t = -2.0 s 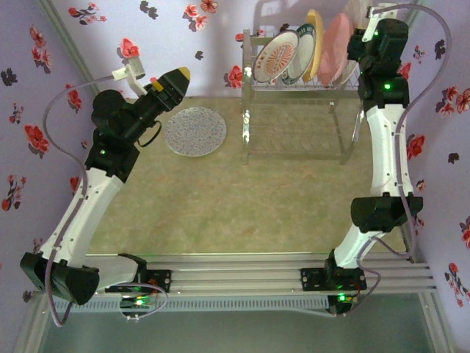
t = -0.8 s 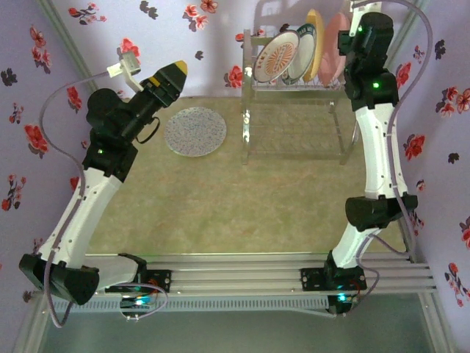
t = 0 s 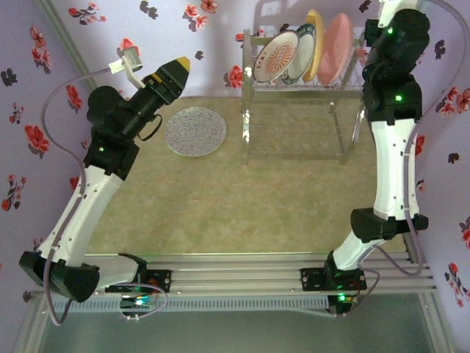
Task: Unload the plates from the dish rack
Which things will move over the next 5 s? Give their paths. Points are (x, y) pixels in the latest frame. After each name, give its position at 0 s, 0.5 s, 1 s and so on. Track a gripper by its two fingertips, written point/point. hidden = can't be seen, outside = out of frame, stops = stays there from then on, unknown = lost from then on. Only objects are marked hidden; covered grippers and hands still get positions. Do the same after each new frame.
white plaid plate: (395, 21) (400, 16) (334, 15) (291, 26) (269, 32) (262, 35) (257, 42) (233, 74) (209, 107) (190, 133) (192, 135)
robot's left gripper: (176, 66)/(186, 59) (193, 66)/(204, 59) (215, 61)/(224, 54) (224, 64)/(229, 53) (229, 64)/(231, 55) (230, 58)/(230, 57) (223, 56)/(223, 56) (169, 76)/(169, 75) (164, 128)/(164, 128) (174, 144)/(174, 144) (176, 146)/(176, 145)
robot's right gripper: (403, 6)/(405, 6) (436, 1)/(439, 1) (381, 5)/(383, 5) (328, 14)/(328, 15) (308, 25)/(308, 26) (301, 30)/(302, 30) (293, 33)/(305, 43) (289, 71)/(314, 65) (250, 111)/(274, 94) (243, 116)/(267, 98) (242, 116)/(266, 98)

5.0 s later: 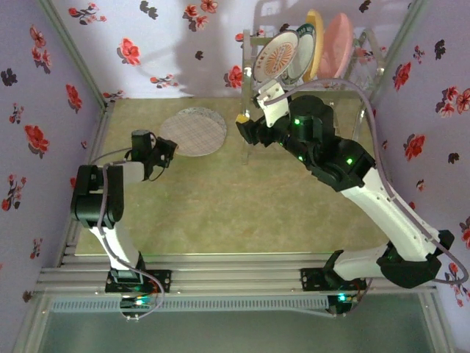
robot's left gripper: (176, 146)/(176, 145) (177, 146)/(177, 145) (177, 143)/(178, 141) (176, 147)/(179, 139) (175, 149)/(179, 140) (174, 148)/(179, 138) (171, 151)/(178, 139) (165, 153)/(175, 138) (168, 119)/(181, 104) (177, 89)/(191, 78) (175, 82)/(189, 71)
robot's right gripper: (242, 116)/(266, 98) (240, 116)/(264, 98) (239, 116)/(263, 98) (239, 115)/(264, 97) (239, 115)/(265, 97) (239, 115)/(265, 97) (239, 115)/(264, 97) (251, 101)/(279, 84) (349, 46)/(389, 47) (340, 46)/(371, 47) (337, 46)/(356, 46)

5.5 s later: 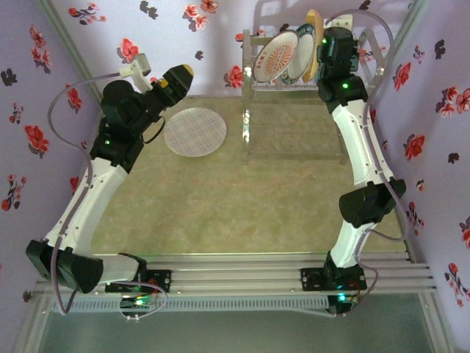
pink plate: (333, 49) (331, 49) hidden hidden hidden (364, 25) (351, 18) (293, 30) (272, 41) (249, 49) (222, 82)
robot's left gripper: (176, 78)/(189, 67) (177, 78)/(189, 67) (177, 78)/(189, 67) (178, 77)/(190, 66) (181, 76)/(193, 65) (194, 68)/(206, 59) (229, 58)/(241, 50) (233, 56)/(248, 51) (237, 57)/(241, 56) (229, 56)/(229, 56) (188, 94)/(188, 94)
robot's right gripper: (341, 44)/(350, 44) (344, 43)/(348, 43) (343, 38)/(347, 37) (342, 28)/(346, 27) (353, 15)/(357, 15) (397, 4)/(402, 4) (387, 16)/(392, 17) (321, 29)/(325, 29) (307, 37)/(310, 37) (291, 37)/(312, 40) (281, 57)/(308, 50)

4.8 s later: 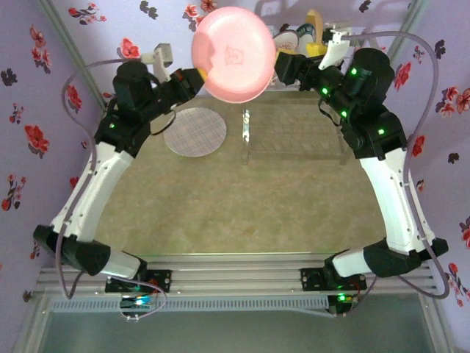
pink plate: (234, 54) (204, 134) (209, 179) (214, 184) (218, 188) stops
robot's left gripper: (203, 72)/(203, 72) (181, 155)/(181, 155) (186, 190)/(186, 190) (193, 196)/(193, 196) (191, 193)/(201, 188) (186, 183)/(204, 176) (177, 134)/(197, 125) (178, 111)/(196, 102) (174, 95)/(190, 86) stops
robot's right gripper: (282, 51)/(308, 46) (267, 82)/(291, 70) (245, 115)/(267, 94) (245, 118)/(267, 96) (250, 113)/(274, 92) (309, 46)/(353, 40) (329, 22)/(371, 25) (306, 31)/(340, 28) (309, 26)/(332, 23) (317, 22)/(325, 21) (321, 21)/(325, 20)

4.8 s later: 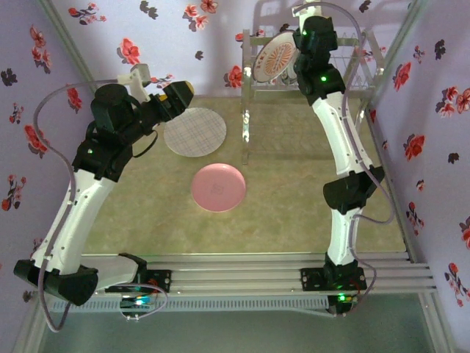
yellow plate: hidden hidden (310, 37) (311, 33) (315, 31) (326, 29) (341, 26) (363, 31) (366, 38) (333, 52) (310, 61)
robot's left gripper: (174, 95)/(190, 85) (175, 93)/(190, 84) (175, 93)/(190, 83) (175, 93)/(190, 83) (176, 92)/(191, 82) (177, 92)/(191, 82) (180, 89)/(193, 79) (208, 80)/(220, 70) (250, 73)/(264, 65) (266, 72)/(280, 66) (271, 73)/(275, 71)
robot's right gripper: (319, 21)/(324, 20) (320, 20)/(324, 18) (319, 14)/(323, 12) (320, 9)/(323, 8) (324, 10)/(327, 9) (344, 5)/(347, 4) (359, 2)/(362, 1) outside (418, 13)/(423, 14) (365, 39)/(369, 39) (345, 46)/(349, 47)

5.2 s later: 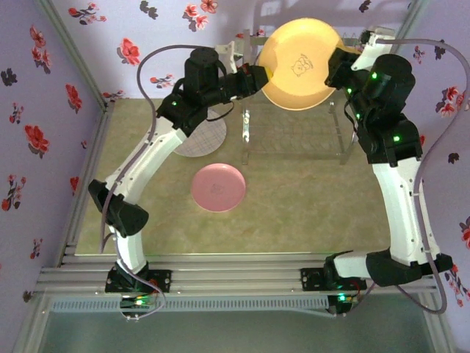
yellow plate: (302, 64) (266, 98) (223, 153) (218, 181) (218, 182) (219, 183) stops
robot's left gripper: (270, 74)/(270, 74) (230, 95)/(231, 95) (195, 164)/(196, 164) (194, 185)/(195, 185) (195, 186)/(196, 185) (196, 186)/(197, 185) (195, 187)/(199, 185) (189, 189)/(199, 185) (186, 184)/(195, 180) (177, 128)/(190, 121) (176, 86)/(187, 81)
robot's right gripper: (338, 49)/(342, 49) (308, 63)/(338, 60) (291, 103)/(314, 99) (285, 123)/(306, 118) (279, 138)/(302, 130) (274, 141)/(298, 132) (273, 141)/(297, 132) (273, 140)/(297, 131) (280, 132)/(307, 124) (324, 56)/(358, 61) (316, 47)/(338, 53)

